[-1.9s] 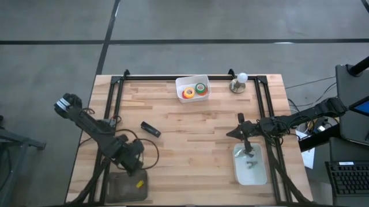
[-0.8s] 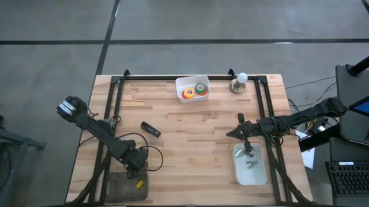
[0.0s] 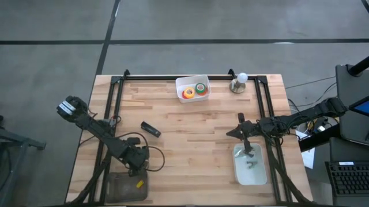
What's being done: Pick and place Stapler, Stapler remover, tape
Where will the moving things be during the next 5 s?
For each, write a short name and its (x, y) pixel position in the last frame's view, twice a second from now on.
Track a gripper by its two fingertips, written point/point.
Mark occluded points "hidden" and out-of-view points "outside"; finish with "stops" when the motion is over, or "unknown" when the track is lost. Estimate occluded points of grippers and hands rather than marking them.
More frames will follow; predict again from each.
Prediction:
green staple remover: hidden hidden hidden hidden (135, 180) hidden hidden hidden hidden hidden (140, 188)
robot's left gripper: (142, 158)/(142, 164) (141, 157)/(141, 164) (142, 158)/(142, 162) (140, 160)/(140, 163) (139, 177)/(139, 179) (135, 187)/(136, 190) (136, 190)/(137, 193) (138, 186)/(139, 189) (139, 183)/(142, 188) (139, 182)/(141, 187) (144, 173)/(145, 178)

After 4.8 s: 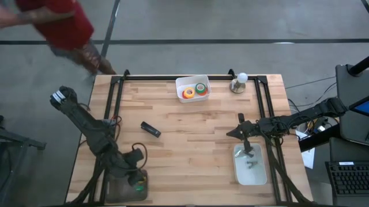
robot's left gripper: (142, 176)/(144, 181) (147, 169)/(148, 174) (150, 166)/(151, 171) (152, 159)/(154, 165) (157, 136)/(158, 143) (156, 123)/(157, 130) (157, 125)/(157, 132) (157, 129)/(156, 136) (152, 129)/(151, 136) (146, 131)/(146, 136) (146, 133)/(146, 134)

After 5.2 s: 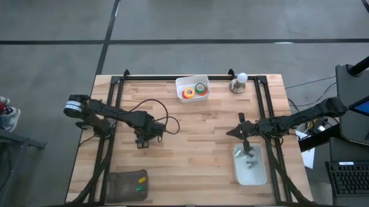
robot's left gripper: (145, 132)/(145, 133) (139, 150)/(140, 151) (124, 177)/(124, 178) (124, 181)/(124, 182) (124, 177)/(125, 183) (154, 149)/(154, 149) (160, 124)/(160, 124) (149, 123)/(149, 123) (144, 120)/(144, 120) stops
robot's right gripper: (226, 134)/(226, 134) (226, 133)/(226, 133) (226, 133)/(226, 133) (226, 133)/(226, 133) (226, 133)/(226, 133) (226, 132)/(226, 132) (226, 128)/(226, 128) (228, 125)/(228, 125) stops

